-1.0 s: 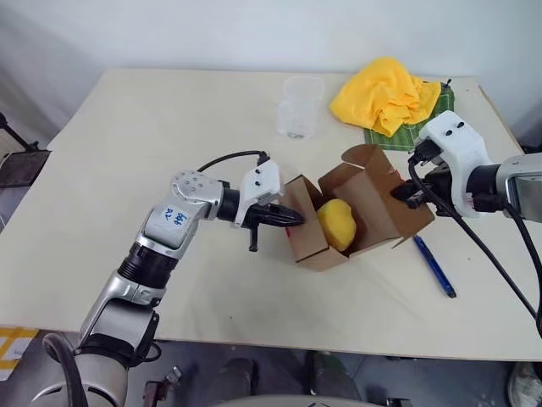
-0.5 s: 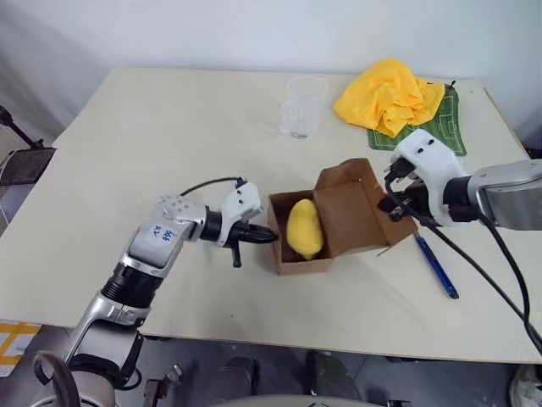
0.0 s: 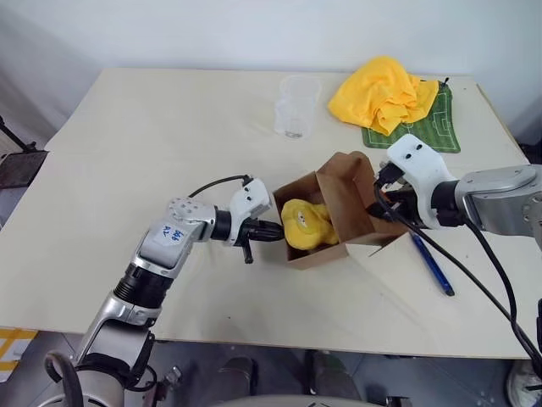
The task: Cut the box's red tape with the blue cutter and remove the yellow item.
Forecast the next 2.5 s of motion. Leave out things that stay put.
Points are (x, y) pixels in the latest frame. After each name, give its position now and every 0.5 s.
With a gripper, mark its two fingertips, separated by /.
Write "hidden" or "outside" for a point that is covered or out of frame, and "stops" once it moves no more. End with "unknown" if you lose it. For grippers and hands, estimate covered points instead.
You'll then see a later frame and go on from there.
brown cardboard box: (340, 211) (343, 212) (347, 213) (355, 214) stops
yellow plush toy: (308, 225) (309, 229) (308, 230) (320, 227) (331, 219) (342, 211)
left gripper: (285, 230)/(285, 235) (233, 231)/(239, 247) (166, 232)/(180, 258) (198, 217)/(210, 243) (263, 207)/(271, 226) (328, 196)/(332, 209)
right gripper: (371, 205)/(367, 210) (391, 197)/(381, 223) (414, 188)/(401, 235) (414, 195)/(400, 250) (421, 203)/(402, 256) (429, 210)/(404, 262)

